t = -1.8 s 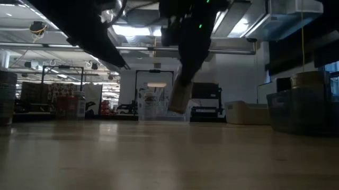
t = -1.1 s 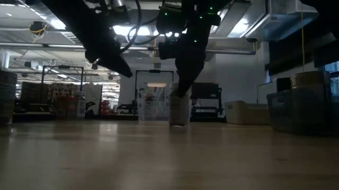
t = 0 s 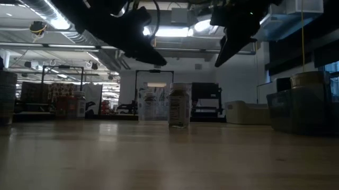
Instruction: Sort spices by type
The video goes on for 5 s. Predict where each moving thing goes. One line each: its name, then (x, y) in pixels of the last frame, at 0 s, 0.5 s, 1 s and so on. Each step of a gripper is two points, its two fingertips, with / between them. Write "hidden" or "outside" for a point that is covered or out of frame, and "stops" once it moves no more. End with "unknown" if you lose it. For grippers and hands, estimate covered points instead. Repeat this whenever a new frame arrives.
spice bottle with white cap: (179, 105) (179, 105) (179, 105) (179, 105) (178, 99) (176, 87) (165, 68) (154, 83) (151, 93) (149, 103) (149, 105)
robot's left gripper: (165, 64)/(167, 63) (179, 72)/(182, 70) (182, 88)/(182, 86) (186, 90)/(186, 89) (185, 90)/(185, 90) (181, 72)/(182, 72) (166, 52)/(170, 53) (156, 69)/(159, 70) (154, 87)/(156, 88) (153, 95)/(156, 97) (151, 93)/(155, 95)
robot's right gripper: (219, 64)/(217, 67) (211, 62)/(210, 62) (205, 56)/(205, 57) (199, 59)/(200, 60) (199, 59)/(200, 59) (200, 60)/(200, 60) (199, 59)/(200, 60) (199, 59)/(199, 59) stops

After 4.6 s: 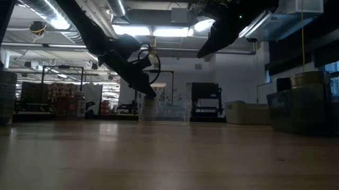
red rectangular spice tin: (67, 108) (67, 108) (67, 108) (67, 108) (67, 108) (67, 108) (67, 108) (67, 108) (71, 108) (77, 108) (85, 108)
robot's left gripper: (153, 96)/(156, 97) (150, 86)/(154, 88) (145, 61)/(147, 60) (122, 69)/(124, 69) (97, 70)/(106, 76) (81, 76)/(91, 82) (75, 88)/(83, 97) (67, 95)/(76, 104) (69, 98)/(77, 108) (77, 99)/(83, 109) (86, 97)/(92, 105)

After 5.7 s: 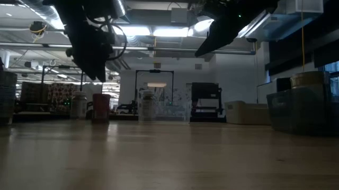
red rectangular spice tin: (101, 108) (101, 108) (101, 108) (103, 108) (108, 109) (111, 109) (112, 109) (112, 108) (112, 108) (128, 101) (144, 93)
robot's left gripper: (96, 80)/(105, 82) (94, 89)/(89, 95) (106, 87)/(94, 96) (108, 88)/(94, 97) (113, 90)/(101, 98) (112, 98)/(105, 104) (113, 108)/(107, 113) (113, 109)/(110, 112) (114, 109)/(112, 111) (128, 103)/(127, 103) (146, 93)/(146, 93)
robot's right gripper: (196, 56)/(196, 57) (196, 56)/(196, 57) (195, 55)/(196, 56) (195, 55)/(195, 56) (193, 52)/(194, 54) (192, 51)/(193, 53) (192, 51)/(193, 53) (192, 51)/(193, 53) (192, 51)/(193, 53) (192, 51)/(192, 54) (199, 71)/(199, 74)

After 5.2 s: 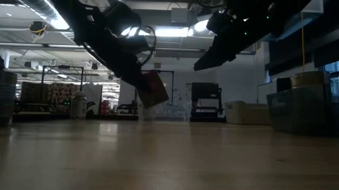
red rectangular spice tin: (151, 90) (159, 101) (160, 107) (160, 107) (160, 107) (160, 107) (155, 105) (152, 97) (153, 98) (154, 98) (160, 94)
robot's left gripper: (152, 92)/(152, 92) (159, 105)/(158, 107) (161, 110)/(160, 112) (159, 111)/(158, 113) (160, 110)/(159, 113) (163, 108)/(161, 111) (160, 103)/(159, 105) (154, 91)/(154, 91) (159, 95)/(159, 95) (162, 97)/(163, 96) (163, 96)/(163, 95)
robot's right gripper: (195, 66)/(194, 70) (192, 77)/(192, 79) (179, 91)/(179, 92) (173, 94)/(173, 96) (167, 94)/(169, 95) (162, 94)/(163, 95) (161, 96)/(163, 96) (164, 93)/(165, 93) stops

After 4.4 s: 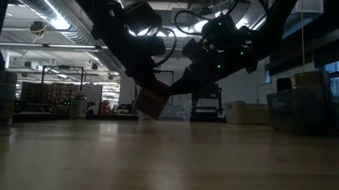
red rectangular spice tin: (153, 99) (158, 95) (163, 91) (177, 85) (219, 73) (237, 85) (241, 100) (242, 109) hidden hidden hidden
robot's left gripper: (162, 96)/(163, 95) (163, 96)/(163, 95) (156, 92)/(156, 90) (141, 80)/(140, 78) (143, 83)/(143, 80) (143, 83)/(143, 80) (144, 82)/(144, 79) (145, 81)/(145, 77) (145, 80)/(145, 77) (155, 63)/(156, 62) (138, 55)/(135, 52)
robot's right gripper: (164, 92)/(165, 93) (163, 92)/(165, 93) (163, 91)/(165, 91) (183, 79)/(188, 78) (222, 66)/(228, 63) (236, 79)/(244, 78) (239, 93)/(247, 94) (235, 106)/(244, 106) (229, 91)/(240, 92) (211, 72)/(216, 74) (208, 75)/(210, 76)

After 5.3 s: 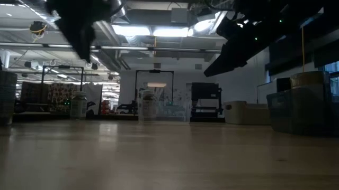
robot's left gripper: (90, 63)/(84, 60) (38, 68)/(26, 68) (31, 59)/(17, 55) (10, 70)/outside (13, 73)/outside (16, 75)/outside (23, 75)/(5, 73) (25, 71)/(7, 67) (27, 69)/(8, 65) (24, 75)/(2, 72) (22, 76)/outside

